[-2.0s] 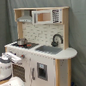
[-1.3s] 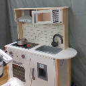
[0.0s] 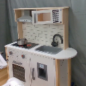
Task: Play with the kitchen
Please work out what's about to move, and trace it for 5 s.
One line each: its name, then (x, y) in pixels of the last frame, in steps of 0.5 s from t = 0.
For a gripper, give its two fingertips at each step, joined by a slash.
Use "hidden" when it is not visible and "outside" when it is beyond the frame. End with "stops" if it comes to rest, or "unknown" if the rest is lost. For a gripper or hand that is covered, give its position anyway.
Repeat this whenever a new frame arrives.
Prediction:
robot gripper: (2, 53)/(8, 60) (3, 54)/(7, 63) (3, 56)/(7, 66) (4, 57)/(7, 67) (6, 58)/(8, 68) (8, 58)/(9, 67) (11, 59)/(11, 67) (14, 58)/(14, 67) (17, 59)/(18, 69) (19, 60)/(19, 69) (20, 60)/(19, 69)

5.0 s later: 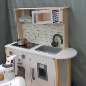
white toy oven door with window: (19, 73) (19, 73) (18, 73) (17, 74) (14, 74) (12, 75) (10, 74) (9, 74) stops
robot gripper: (20, 60)/(19, 69) (19, 61)/(19, 68) (19, 63)/(18, 66) (17, 64)/(17, 66) (14, 65)/(13, 67) (11, 65)/(11, 67) (9, 66)/(8, 67) (7, 65)/(6, 68) (6, 64)/(6, 70) (5, 63)/(5, 72) (3, 63)/(3, 72)

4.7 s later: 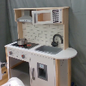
robot gripper: (5, 63)/(5, 72) (3, 63)/(3, 72) (1, 64)/(0, 73) (0, 56)/(0, 65) (0, 49)/(1, 58) (0, 43)/(2, 52) (0, 40)/(3, 49) (1, 37)/(4, 46) (2, 37)/(5, 46) (4, 38)/(7, 47) (6, 42)/(8, 49)

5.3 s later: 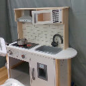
robot gripper: (8, 45)/(10, 52) (9, 49)/(11, 57) (10, 54)/(11, 61) (11, 58)/(11, 65) (13, 61)/(12, 67) (15, 63)/(14, 69) (18, 64)/(17, 70) (18, 63)/(18, 69) (18, 63)/(18, 69) (18, 64)/(18, 69) (20, 65)/(20, 70)

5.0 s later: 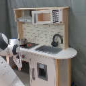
robot gripper: (20, 65)/(20, 70) (21, 66)/(21, 71) (22, 67)/(22, 72) (22, 66)/(21, 71) (20, 65)/(19, 70) (18, 66)/(16, 71) (15, 67)/(14, 72) (12, 67)/(11, 73) (8, 68)/(7, 73) (6, 67)/(5, 72) (6, 67)/(4, 72)

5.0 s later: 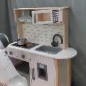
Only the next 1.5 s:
robot gripper: (6, 67)/(4, 72) (6, 66)/(4, 72) (6, 65)/(5, 70) (6, 63)/(4, 69)

